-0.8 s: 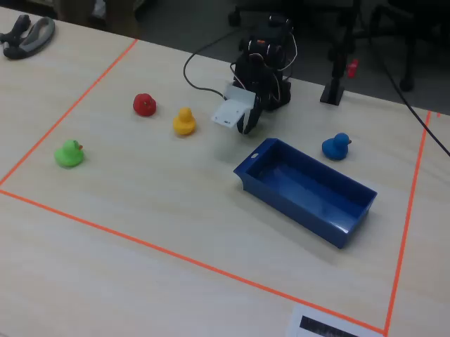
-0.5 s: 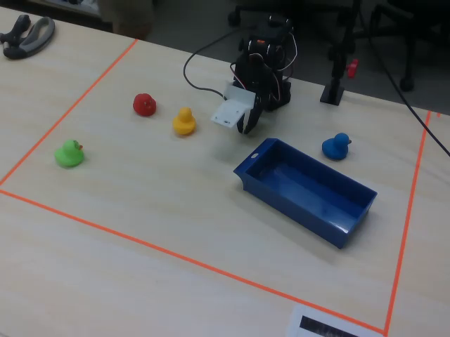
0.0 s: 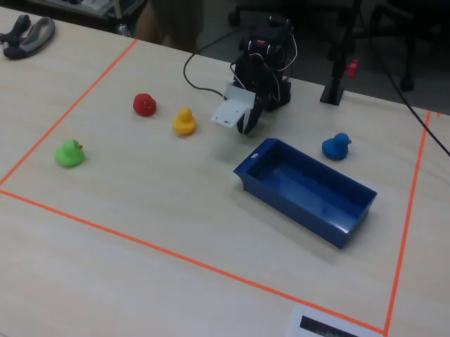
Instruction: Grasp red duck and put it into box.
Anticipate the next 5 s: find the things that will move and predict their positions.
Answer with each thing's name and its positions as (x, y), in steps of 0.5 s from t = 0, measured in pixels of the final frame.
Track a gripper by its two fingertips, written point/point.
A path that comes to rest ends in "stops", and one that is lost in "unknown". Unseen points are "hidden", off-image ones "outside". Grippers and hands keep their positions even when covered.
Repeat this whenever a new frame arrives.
gripper: (243, 134)/(243, 134) (243, 134)/(243, 134) (243, 134)/(243, 134) (244, 134)/(245, 135) (237, 133)/(237, 133) (170, 78)/(172, 83) (133, 51)/(126, 66) (125, 56)/(114, 75) (140, 74)/(133, 95) (139, 85)/(133, 105) (141, 93)/(134, 114)

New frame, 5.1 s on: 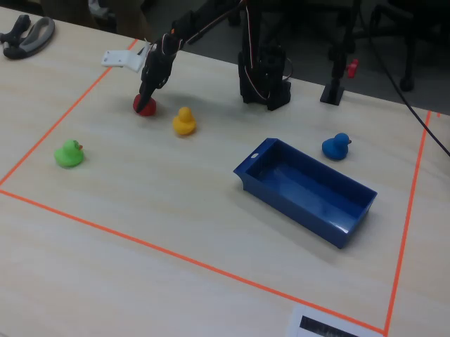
red duck: (144, 105) (145, 102) (146, 99) (182, 92) (246, 102) (291, 137) (304, 166) (302, 191) (302, 201) stops
gripper: (141, 94)/(134, 115) (142, 100)/(138, 118) (143, 101)/(143, 104) (145, 87)/(144, 90) (254, 109)/(256, 111) (294, 144)/(297, 146) (297, 161)/(308, 166) (269, 144)/(286, 153) (244, 102)/(244, 102) (236, 96)/(236, 96) (236, 140)/(236, 140)

